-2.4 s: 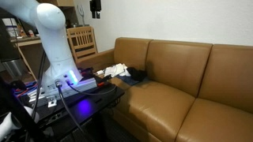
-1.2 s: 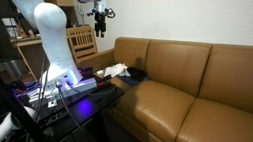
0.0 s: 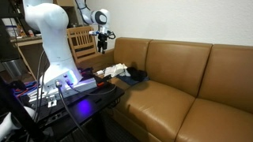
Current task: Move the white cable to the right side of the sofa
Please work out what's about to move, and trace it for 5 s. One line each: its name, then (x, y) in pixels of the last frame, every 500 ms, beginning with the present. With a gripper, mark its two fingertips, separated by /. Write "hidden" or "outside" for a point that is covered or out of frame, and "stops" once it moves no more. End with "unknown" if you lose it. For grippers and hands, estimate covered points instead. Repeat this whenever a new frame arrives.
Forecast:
gripper: (104, 54)/(100, 52) (102, 56)/(99, 54) (103, 62)/(100, 60) (101, 73)/(98, 71) (101, 75)/(98, 73) (101, 79)/(98, 77) (101, 80)/(99, 78) (99, 83)/(96, 81) (100, 84)/(97, 83) stops

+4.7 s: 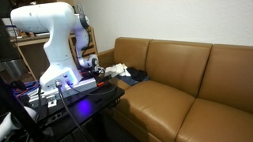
white cable: hidden hidden hidden hidden (106, 77) (109, 76) (118, 71) (123, 68) (132, 67) (145, 68) (158, 69)
gripper: (99, 85)/(96, 84) (98, 85)/(97, 84) (98, 84)/(98, 84) (103, 78)/(103, 78) (105, 67)/(105, 67) (109, 63)/(109, 63) (122, 47)/(122, 47) (128, 40)/(128, 40) (146, 30)/(146, 30) (162, 20)/(162, 20) (175, 15)/(175, 15)

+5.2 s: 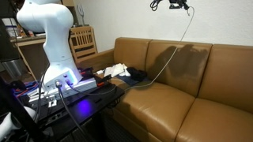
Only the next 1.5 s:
white cable: (163, 69) (166, 80) (169, 90) (172, 99)
gripper: (187, 8)/(188, 7) (198, 23)/(198, 22) (210, 44)/(210, 44) (214, 56)/(217, 55)

